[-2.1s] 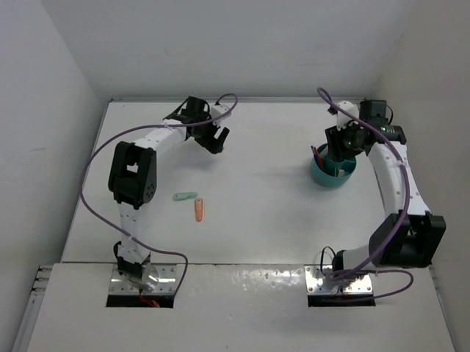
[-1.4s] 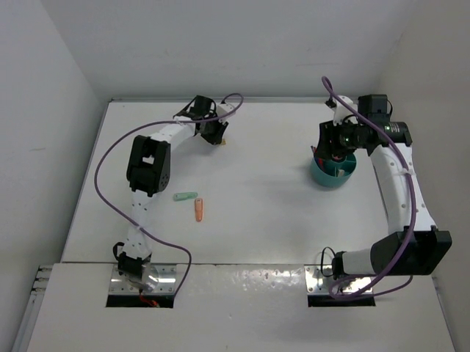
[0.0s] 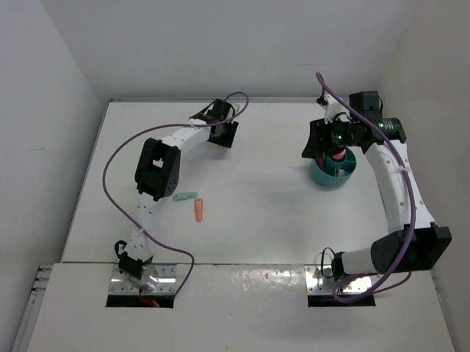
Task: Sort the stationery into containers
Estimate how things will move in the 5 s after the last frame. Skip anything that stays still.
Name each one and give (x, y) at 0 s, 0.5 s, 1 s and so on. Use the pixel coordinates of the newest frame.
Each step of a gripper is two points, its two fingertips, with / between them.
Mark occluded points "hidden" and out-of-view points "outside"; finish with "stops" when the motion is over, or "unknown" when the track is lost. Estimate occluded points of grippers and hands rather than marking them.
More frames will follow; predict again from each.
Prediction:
left gripper: (217, 144)/(231, 147) (216, 144)/(232, 148) (217, 145)/(232, 148) (218, 144)/(234, 146) (217, 143)/(237, 146) (219, 143)/(239, 146) (223, 143)/(241, 148) (228, 143)/(243, 148) (221, 142)/(236, 146) (225, 144)/(239, 147) (237, 152)/(247, 155)

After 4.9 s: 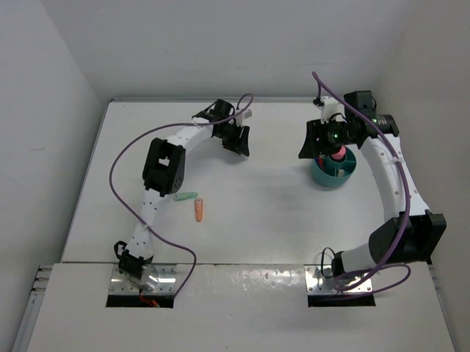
small tan eraser: hidden (233, 143) (233, 143) (233, 143) (233, 143) (242, 132) (249, 138) (263, 153) (270, 163) (281, 165) (328, 158)
left gripper: (239, 153)/(248, 156) (225, 140)/(240, 143) (226, 139)/(240, 142) (228, 141)/(240, 144) (230, 141)/(239, 144) (239, 135)/(244, 134) (245, 144)/(250, 140) (258, 159)/(263, 155) (265, 167)/(270, 163) (264, 174)/(274, 170) (239, 158)/(252, 153)
right gripper: (299, 156)/(312, 158) (299, 157)/(312, 158) (299, 156)/(312, 159) (299, 157)/(312, 159) (299, 157)/(312, 159) (297, 155)/(310, 158) (289, 149)/(300, 153) (278, 152)/(287, 156) (272, 159)/(279, 165) (277, 161)/(283, 166) (326, 156)/(331, 159)

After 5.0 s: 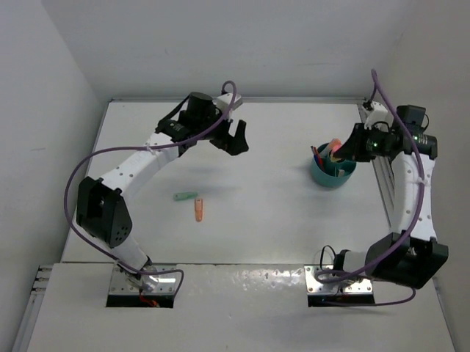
small tan eraser: (336, 158) (354, 171) (354, 167) hidden hidden hidden hidden hidden hidden hidden hidden
green highlighter: (185, 197) (185, 197) (185, 197) (185, 197) (185, 197) (185, 196) (189, 189) (200, 170) (248, 154) (264, 164) (266, 160)
left gripper: (235, 155)/(248, 149) (221, 151)/(232, 146) (204, 148)/(215, 145) (185, 162)/(195, 160) (173, 193)/(181, 193) (180, 201)/(185, 193) (179, 195)/(184, 191) (189, 180)/(195, 175) (236, 167)/(242, 162) (252, 174)/(257, 169) (250, 170)/(256, 165)
right gripper: (333, 155)/(339, 158) (354, 167)/(359, 171) (353, 162)/(358, 165) (345, 156)/(354, 159) (324, 156)/(334, 162) (314, 162)/(325, 167) (313, 166)/(323, 169) (298, 167)/(310, 170) (269, 153)/(280, 160) (264, 156)/(275, 161) (267, 158)/(273, 161)

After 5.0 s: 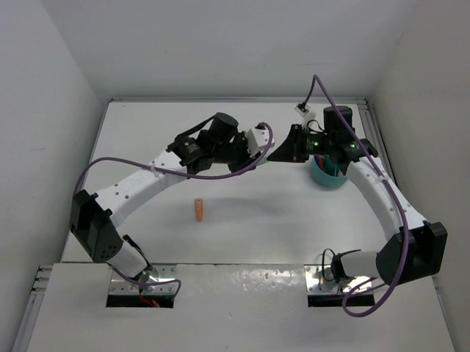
green highlighter: (266, 160) (312, 132) (358, 141) (363, 146) (350, 156) (350, 160) stops
orange highlighter: (198, 210) (198, 210) (198, 210) (198, 210) (198, 210) (198, 210) (198, 210) (198, 209) (203, 208) (219, 203) (235, 199)
left gripper: (250, 169)/(256, 165) (226, 162)/(238, 151) (217, 157)/(228, 150) (207, 156)/(217, 150) (197, 160)/(205, 156) (190, 188)/(202, 194) (189, 205)/(204, 211) (190, 208)/(204, 212) (199, 206)/(207, 208) (216, 203)/(223, 203) (234, 200)/(238, 197)
right gripper: (267, 158)/(272, 161) (314, 132)/(319, 136) (359, 141)/(364, 145) (363, 146)/(368, 149) (348, 151)/(356, 155) (341, 145)/(352, 150) (335, 147)/(347, 153) (333, 150)/(345, 156) (320, 158)/(331, 164) (290, 177)/(299, 185) (260, 196)/(267, 206)

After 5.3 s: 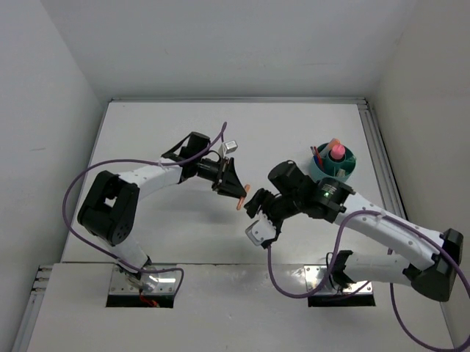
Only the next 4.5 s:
orange highlighter: (243, 197) hidden hidden hidden hidden (359, 137) (357, 141) (350, 148) (346, 153) (344, 155)
left gripper: (242, 198)/(246, 194) (242, 202)/(246, 198) (238, 202)/(243, 197) (228, 185)/(237, 179) (223, 173)/(234, 167) (223, 167)/(233, 162) (220, 166)/(231, 160) (218, 167)/(229, 162) (202, 161)/(212, 156) (183, 154)/(193, 150)
right gripper: (245, 206)/(251, 216) (242, 200)/(238, 213) (225, 192)/(230, 202) (279, 162)/(285, 168) (332, 136)/(338, 145) (359, 128)/(364, 138) (356, 132)/(362, 141) (348, 138)/(356, 147) (337, 145)/(347, 154) (326, 151)/(339, 159)

